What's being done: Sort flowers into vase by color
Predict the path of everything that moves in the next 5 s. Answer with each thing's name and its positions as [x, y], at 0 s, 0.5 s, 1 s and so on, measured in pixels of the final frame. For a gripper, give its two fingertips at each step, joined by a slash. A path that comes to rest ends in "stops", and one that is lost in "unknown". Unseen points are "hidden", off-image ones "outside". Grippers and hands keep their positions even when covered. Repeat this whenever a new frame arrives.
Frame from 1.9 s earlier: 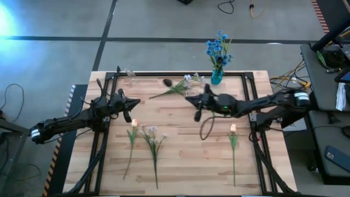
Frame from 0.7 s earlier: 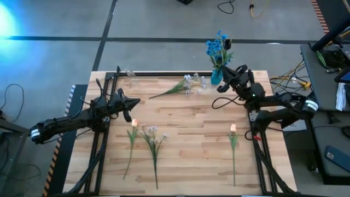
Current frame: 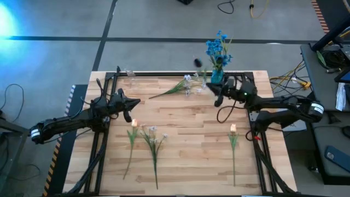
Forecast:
black tulip: [206, 80] [203, 96] [204, 102] [205, 108] [208, 102] [211, 94] [215, 85] [231, 74] [235, 70] [237, 68] [233, 68]
robot's right gripper: [205, 84]/[205, 84] [204, 99]/[204, 99] [206, 110]/[206, 110] [197, 108]/[199, 103] [194, 109]/[196, 104] [190, 101]/[190, 101] [202, 75]/[202, 75] [228, 61]/[228, 61] [235, 59]/[235, 59] stops

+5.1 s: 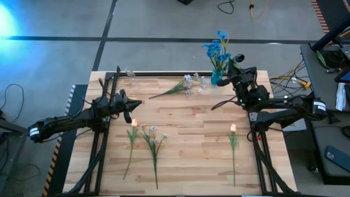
black tulip: [232, 68] [227, 69] [224, 70] [221, 70] [214, 71] [211, 69] [212, 69] [213, 70] stops
robot's right gripper: [230, 59]/[230, 59] [224, 59]/[224, 59] [221, 61]/[222, 61] [219, 60]/[222, 60] [209, 62]/[216, 60] [207, 63]/[213, 59] [210, 62]/[210, 62] [212, 65]/[212, 65] [212, 65]/[213, 64] [207, 67]/[212, 63] [209, 67]/[209, 67]

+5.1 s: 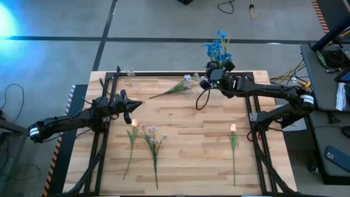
robot's left gripper: [142, 103]/[142, 103] [142, 103]/[142, 103] [142, 103]/[142, 103] [142, 103]/[142, 103] [142, 103]/[142, 103] [145, 103]/[145, 103] [154, 105]/[154, 105] [162, 99]/[162, 99] [171, 89]/[171, 92] [173, 87]/[174, 93] [171, 91]/[171, 93]
robot's right gripper: [210, 67]/[210, 67] [210, 68]/[210, 67] [208, 67]/[212, 63] [211, 64]/[217, 59] [208, 64]/[213, 59] [203, 73]/[203, 73] [197, 96]/[197, 96] [197, 109]/[197, 109] stops

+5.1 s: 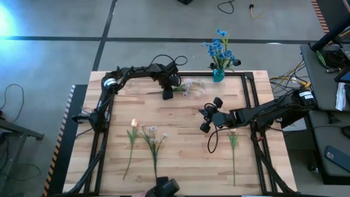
white flower bunch: [181, 89] [180, 73] [157, 63] [135, 52] [117, 44] [122, 45] [123, 46] [125, 51] [127, 56] stops
robot's left gripper: [170, 92]/[170, 93] [171, 80]/[171, 80] [151, 61]/[151, 62] [128, 49]/[128, 49] [125, 55]/[125, 55] [128, 57]/[128, 57] [128, 58]/[128, 58] [127, 58]/[131, 59] [127, 61]/[133, 64] [126, 66]/[131, 69] [125, 66]/[130, 70]

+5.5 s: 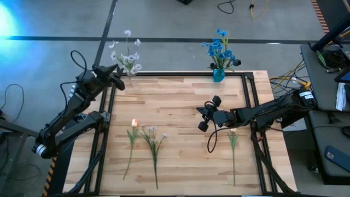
white flower bunch: [127, 57] [128, 59] [131, 61] [134, 61] stops
peach tulip: [234, 149] [234, 149] [234, 149] [234, 149] [232, 148] [226, 142] [219, 136] [208, 127] [189, 114] [173, 103] [169, 102]
robot's left gripper: [118, 65]/[123, 68] [125, 73]/[128, 76] [134, 86]/[134, 86] [135, 90]/[135, 90] [139, 98]/[139, 98] [140, 96]/[140, 96] [140, 96]/[140, 96] [139, 100]/[139, 100] [141, 96]/[141, 98] [152, 92]/[152, 95] [163, 94]/[162, 100]
robot's right gripper: [196, 109]/[196, 109] [195, 112]/[195, 112] [198, 122]/[198, 122] [211, 132]/[212, 131] [228, 148]/[232, 146] [232, 148]/[235, 147] [226, 142]/[227, 142] [203, 123]/[203, 123] [183, 108]/[183, 108] [170, 104]/[170, 103] [161, 103]/[161, 103]

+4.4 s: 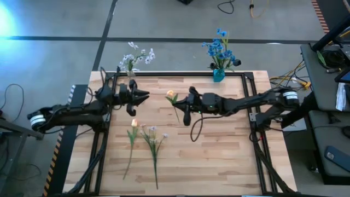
peach tulip: [174, 103] [170, 103] [166, 102] [164, 102] [164, 102] [161, 99] [153, 89] [127, 69] [113, 56] [110, 47] [108, 41]
robot's left gripper: [149, 93]/[149, 95] [162, 94]/[161, 99] [163, 96]/[161, 103] [164, 95]/[162, 102] [168, 99]/[166, 104] [166, 96]/[166, 96] [158, 87]/[158, 87] [131, 59]/[131, 59] [112, 45]/[112, 45] [108, 35]/[108, 35] [112, 30]/[112, 30]
robot's right gripper: [173, 104]/[173, 104] [161, 103]/[161, 103] [163, 101]/[163, 101] [162, 102]/[162, 102] [162, 102]/[162, 102] [166, 101]/[168, 96] [167, 102]/[169, 95] [169, 99]/[169, 99] stops

